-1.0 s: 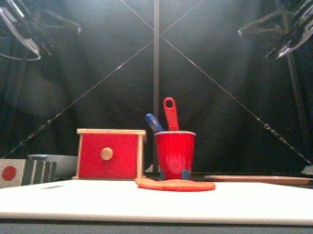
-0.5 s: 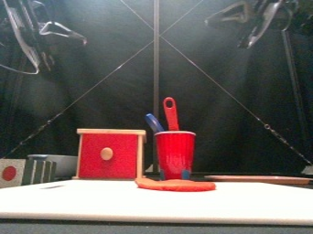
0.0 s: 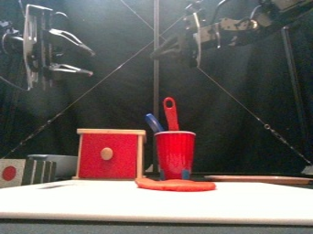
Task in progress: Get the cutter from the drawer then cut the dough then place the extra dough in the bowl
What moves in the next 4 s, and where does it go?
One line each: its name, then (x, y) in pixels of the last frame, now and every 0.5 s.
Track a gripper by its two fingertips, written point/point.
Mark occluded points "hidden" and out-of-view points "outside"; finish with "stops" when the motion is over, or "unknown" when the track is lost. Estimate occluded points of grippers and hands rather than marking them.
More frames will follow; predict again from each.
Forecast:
robot's left gripper: (88, 75)/(89, 49) (82, 114)/(94, 87) (84, 132)/(103, 110) (90, 149)/(112, 129) (89, 156)/(111, 138) (95, 155)/(112, 142) (95, 155)/(112, 141) (90, 154)/(109, 139) (89, 152)/(108, 135)
robot's right gripper: (157, 52)/(157, 52) (129, 82)/(129, 83) (119, 112)/(119, 112) (121, 127)/(122, 127) stops

